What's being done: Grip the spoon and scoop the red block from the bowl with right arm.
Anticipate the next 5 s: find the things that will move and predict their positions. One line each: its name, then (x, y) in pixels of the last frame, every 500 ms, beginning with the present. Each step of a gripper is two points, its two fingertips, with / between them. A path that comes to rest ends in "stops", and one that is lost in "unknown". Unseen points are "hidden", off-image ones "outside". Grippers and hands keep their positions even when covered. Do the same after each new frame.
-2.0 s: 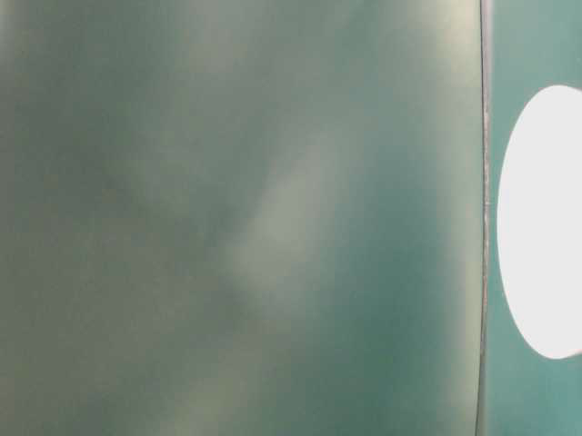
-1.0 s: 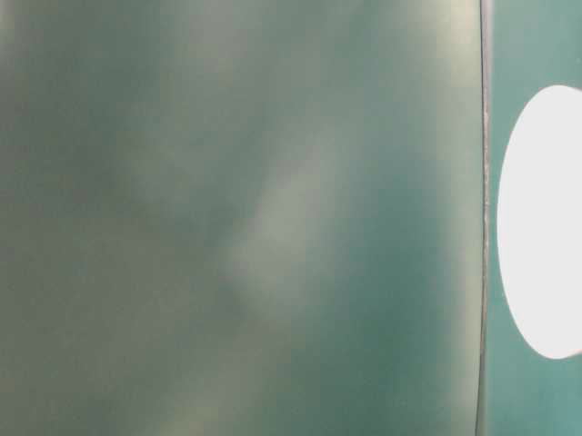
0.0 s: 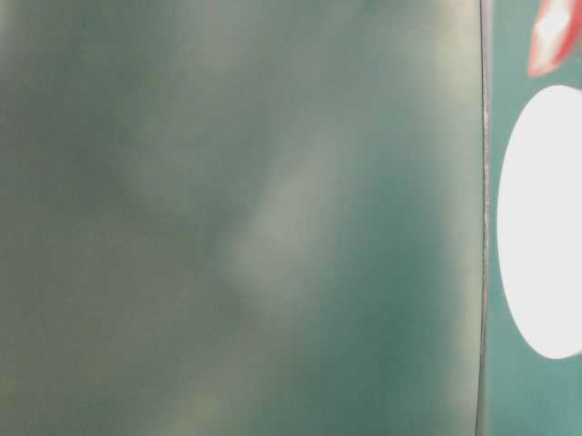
red plastic spoon: (557, 20) (407, 35) (362, 46) (414, 93) (466, 112) (515, 121) (543, 158) (530, 220) (524, 228) (517, 226) (510, 223)
small orange-red block: hidden hidden hidden hidden hidden hidden hidden (579, 301) (575, 308) (568, 302) (560, 296)
black robot gripper: outside outside outside (374, 64)/(368, 76) (421, 80)/(416, 92) (480, 101)/(476, 111) (513, 141)/(509, 148) (492, 199)/(489, 206) (485, 208)/(482, 214) (476, 203)/(473, 209) (467, 198)/(464, 204)

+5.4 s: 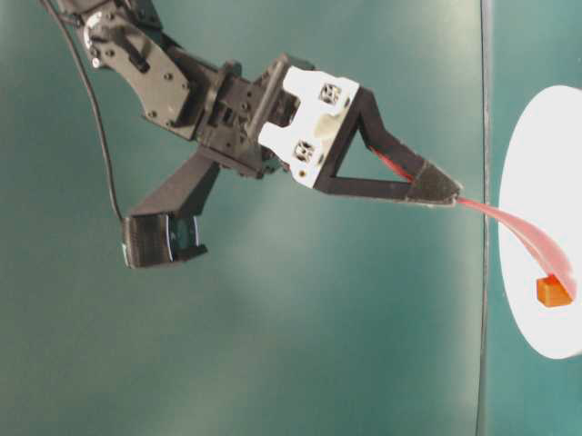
red plastic spoon: (505, 221) (465, 202) (489, 137) (517, 121) (539, 127) (546, 157) (533, 206) (523, 225) (499, 232) (458, 243) (389, 237)
small orange-red block: (554, 291) hidden hidden hidden hidden hidden (577, 296) (574, 298) (542, 308) (486, 324) (402, 311)
black robot gripper: (460, 193)/(457, 200) (427, 167)/(423, 174) (443, 107)/(439, 114) (478, 98)/(474, 106) (509, 110)/(505, 118) (517, 142)/(514, 149) (499, 188)/(495, 194) (487, 205)/(484, 212) (466, 207)/(462, 213) (431, 209)/(426, 215) (367, 193)/(360, 198)

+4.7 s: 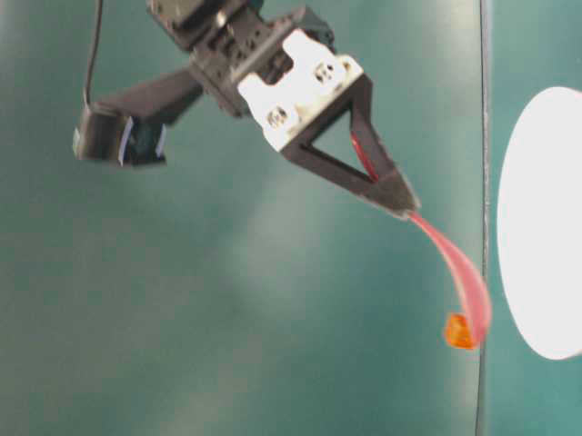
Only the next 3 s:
red plastic spoon: (440, 247) (349, 228) (311, 212) (265, 172) (315, 160) (338, 161) (337, 164)
small orange-red block: (461, 332) (355, 295) (310, 281) (264, 222) (320, 207) (345, 206) (346, 208)
black robot gripper: (416, 210)/(409, 215) (328, 180)/(321, 185) (294, 158)/(285, 162) (251, 113)/(241, 118) (294, 102)/(285, 108) (314, 106)/(305, 112) (311, 111)/(302, 117)

